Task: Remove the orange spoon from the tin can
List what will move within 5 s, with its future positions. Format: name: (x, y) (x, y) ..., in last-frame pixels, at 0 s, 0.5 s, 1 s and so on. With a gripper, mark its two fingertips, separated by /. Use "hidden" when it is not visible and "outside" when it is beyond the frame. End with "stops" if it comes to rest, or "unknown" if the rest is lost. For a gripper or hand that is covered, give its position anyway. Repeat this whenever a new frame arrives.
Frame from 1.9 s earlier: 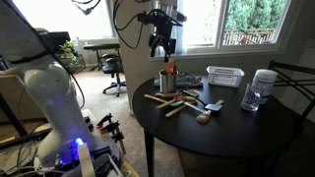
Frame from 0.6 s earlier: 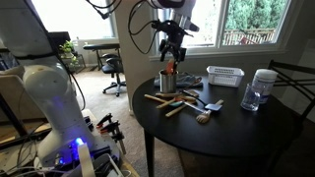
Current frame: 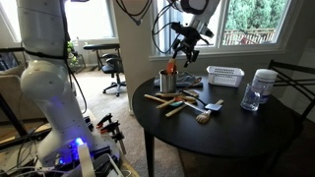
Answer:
gripper: (184, 67)/(174, 59) (189, 64)/(178, 56) (189, 63)/(178, 56) (189, 63)/(178, 56) (189, 63)/(178, 56) (193, 63)/(182, 56) (192, 58)/(182, 53) (192, 59)/(181, 54) (192, 60)/(181, 55) (191, 61)/(180, 56) (188, 63)/(177, 59)

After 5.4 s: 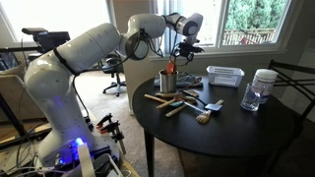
gripper: (186, 65)/(175, 62) (184, 63)/(174, 60) (183, 66)/(173, 63) (183, 67)/(173, 64) (181, 69)/(171, 65) (178, 69)/(169, 65) (178, 68)/(168, 64) (177, 70)/(169, 67) (174, 71)/(171, 69) (173, 69)/(173, 69) (174, 65)/(173, 64)

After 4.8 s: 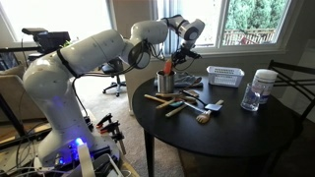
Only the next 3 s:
orange spoon with thin handle: (169, 72) (169, 62) (171, 54) (174, 57) (178, 70) (176, 80) (177, 86)
gripper: (174, 67)/(173, 67) (173, 59)/(172, 58) (173, 50)/(172, 50) (178, 53)/(177, 52) (183, 64)/(182, 64) (181, 77)/(181, 76) (183, 78)/(178, 75)

